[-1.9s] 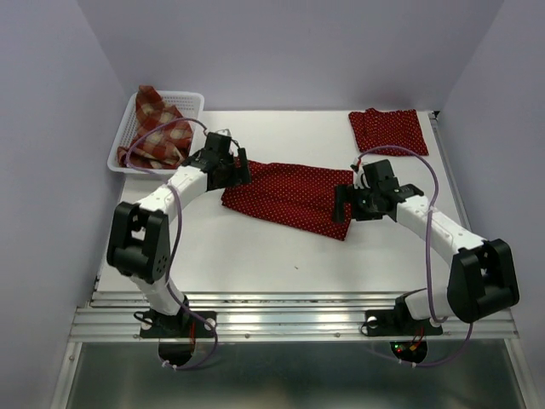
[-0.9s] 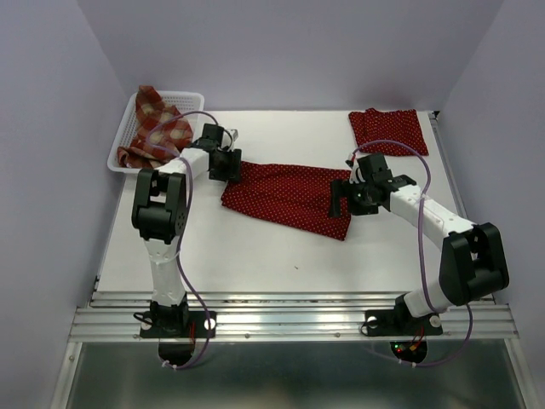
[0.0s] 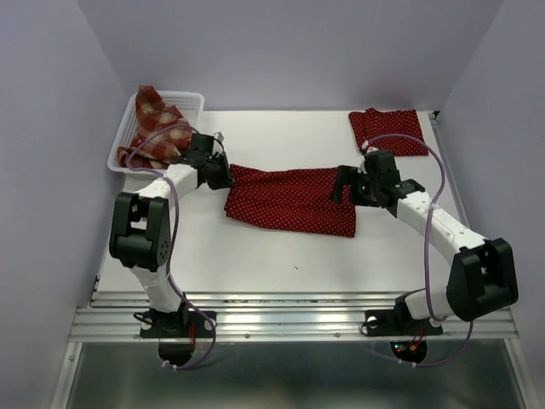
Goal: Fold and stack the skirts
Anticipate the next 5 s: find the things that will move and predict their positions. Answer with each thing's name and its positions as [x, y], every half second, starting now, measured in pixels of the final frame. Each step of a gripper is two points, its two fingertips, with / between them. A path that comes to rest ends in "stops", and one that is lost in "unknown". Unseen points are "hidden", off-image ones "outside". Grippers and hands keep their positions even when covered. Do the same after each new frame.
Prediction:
robot's left gripper: [235, 185]/[235, 185] [237, 179]/[237, 179] [240, 171]/[240, 171] [220, 182]/[239, 176] [213, 192]/[234, 186] [223, 197]/[241, 193] [235, 196]/[235, 196] [237, 179]/[237, 179] [245, 174]/[246, 173] [251, 173]/[252, 172] [252, 172]/[253, 171]
robot's right gripper: [329, 197]/[354, 200] [293, 199]/[315, 200] [274, 191]/[299, 192] [280, 194]/[305, 193] [287, 182]/[314, 181] [293, 190]/[320, 188] [297, 196]/[324, 193] [288, 192]/[289, 192] [273, 195]/[273, 195] [268, 197]/[269, 197] [306, 177]/[324, 179]

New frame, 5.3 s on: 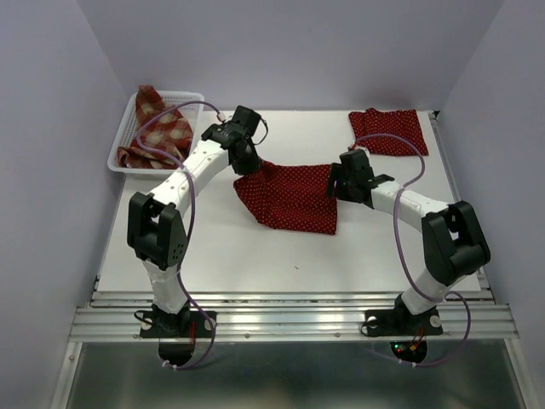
red polka-dot skirt: [290, 197] [296, 196] [300, 197] [303, 199] [302, 201] [302, 200] [302, 200] [304, 202] [305, 204] [307, 204] [308, 199]
robot's left gripper: [253, 172]/[254, 172] [258, 172]/[260, 172] [283, 169]/[284, 168] [306, 173]/[308, 172] [306, 186]/[310, 185] [309, 180]/[336, 174] [267, 160]/[295, 152] [233, 180]/[258, 169] [230, 180]/[256, 169] [219, 186]/[244, 174] [200, 181]/[225, 167]
robot's right gripper: [329, 191]/[347, 195] [332, 201]/[341, 202] [329, 201]/[333, 201] [327, 206]/[331, 207] [327, 207]/[330, 207] [338, 193]/[355, 197] [313, 180]/[337, 181] [300, 213]/[320, 217] [304, 210]/[325, 213] [271, 248]/[294, 241] [280, 239]/[305, 236]

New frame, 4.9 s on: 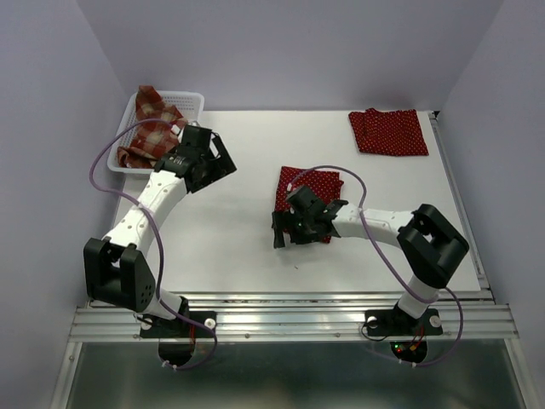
red polka-dot skirt: [307, 204] [315, 180] [317, 177] [318, 176] [318, 176] [318, 175] [316, 166] [346, 144] [364, 125] [370, 119] [377, 114]
robot's left gripper: [206, 183]/[231, 170] [182, 172]/[206, 156] [184, 168]/[207, 153] [192, 164]/[214, 148] [198, 168]/[220, 153] [202, 168]/[223, 153] [198, 167]/[220, 152] [189, 161]/[212, 146] [184, 161]/[207, 145] [185, 162]/[208, 146] [185, 156]/[208, 140]
robot's right gripper: [276, 244]/[302, 240] [312, 207]/[336, 211] [340, 184]/[359, 189] [337, 176]/[357, 193] [327, 189]/[347, 206] [328, 184]/[342, 196] [340, 172]/[343, 172] [363, 133]/[366, 132] [377, 108]/[380, 106] [381, 90]/[384, 89] [391, 106]/[393, 105]

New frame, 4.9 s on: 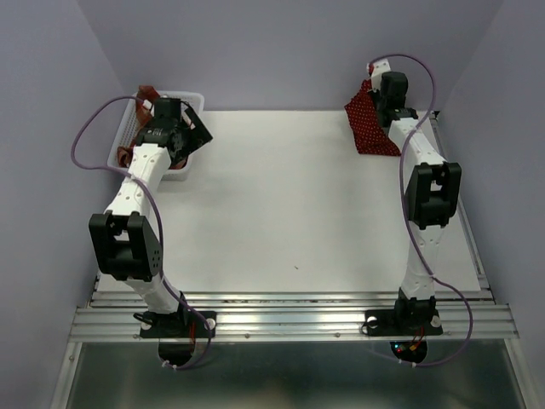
red polka-dot skirt: [376, 114] [385, 117] [389, 121] stops
red plaid skirt: [157, 134] [157, 134] [157, 134] [157, 134] [157, 134] [155, 123] [162, 87] [249, 121] [286, 195] stops
robot's left gripper: [185, 156]/[208, 140] [185, 155]/[208, 140] [184, 149]/[207, 134] [174, 139]/[198, 123] [146, 147]/[167, 131] [165, 143]/[165, 143] [133, 21]/[134, 21] [246, 104]/[268, 105] [226, 188]/[252, 182] [215, 201]/[240, 191] [239, 204]/[241, 204]
robot's right gripper: [389, 104]/[391, 103] [399, 110]/[402, 109] [397, 117]/[415, 115] [403, 103]/[431, 108] [378, 141]/[402, 150] [376, 152]/[400, 161] [373, 163]/[396, 168] [376, 171]/[400, 177] [356, 181]/[380, 187] [304, 170]/[329, 165] [282, 138]/[305, 133]

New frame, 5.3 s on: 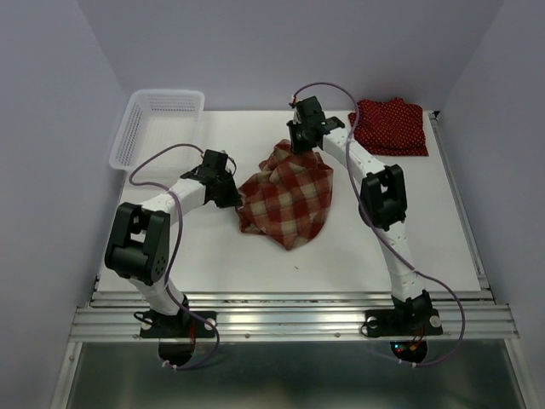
red plaid skirt: [287, 195] [282, 175] [289, 180] [288, 202] [285, 214] stops
robot's left gripper: [240, 203]/[240, 202] [227, 168]/[228, 168] [193, 131]/[194, 131] [218, 129]/[225, 126] [204, 182]/[229, 169] [206, 201]/[230, 188] [207, 200]/[230, 187] [215, 186]/[235, 175] [227, 185]/[238, 179] [231, 179]/[231, 179] [229, 177]/[229, 177]
robot's right gripper: [292, 150]/[295, 150] [321, 114]/[321, 114] [391, 94]/[391, 94] [351, 103]/[351, 103] [322, 161]/[349, 161] [298, 237]/[323, 231] [289, 248]/[316, 239] [320, 218]/[349, 218] [328, 217]/[356, 218] [323, 218]/[350, 218] [321, 218]/[341, 218]

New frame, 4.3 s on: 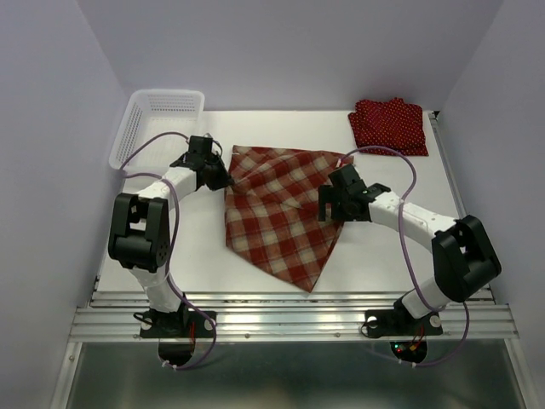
red plaid skirt: [285, 212] [284, 213] [284, 198] [286, 165] [285, 156] [284, 204] [298, 223] [298, 223] [297, 222] [294, 197] [292, 192]
robot's left gripper: [232, 182]/[232, 182] [230, 177]/[230, 177] [228, 178]/[228, 178] [207, 138]/[207, 138] [154, 107]/[154, 107] [209, 106]/[211, 106] [219, 168]/[245, 159] [241, 200]/[266, 194] [247, 213]/[271, 206] [241, 193]/[263, 185] [215, 189]/[240, 179]
robot's right gripper: [323, 216]/[351, 216] [321, 218]/[344, 218] [330, 215]/[332, 215] [357, 155]/[358, 156] [430, 117]/[431, 117] [388, 103]/[390, 103] [344, 146]/[373, 146] [334, 206]/[359, 210] [327, 205]/[352, 209] [321, 172]/[345, 175] [333, 172]/[358, 176]

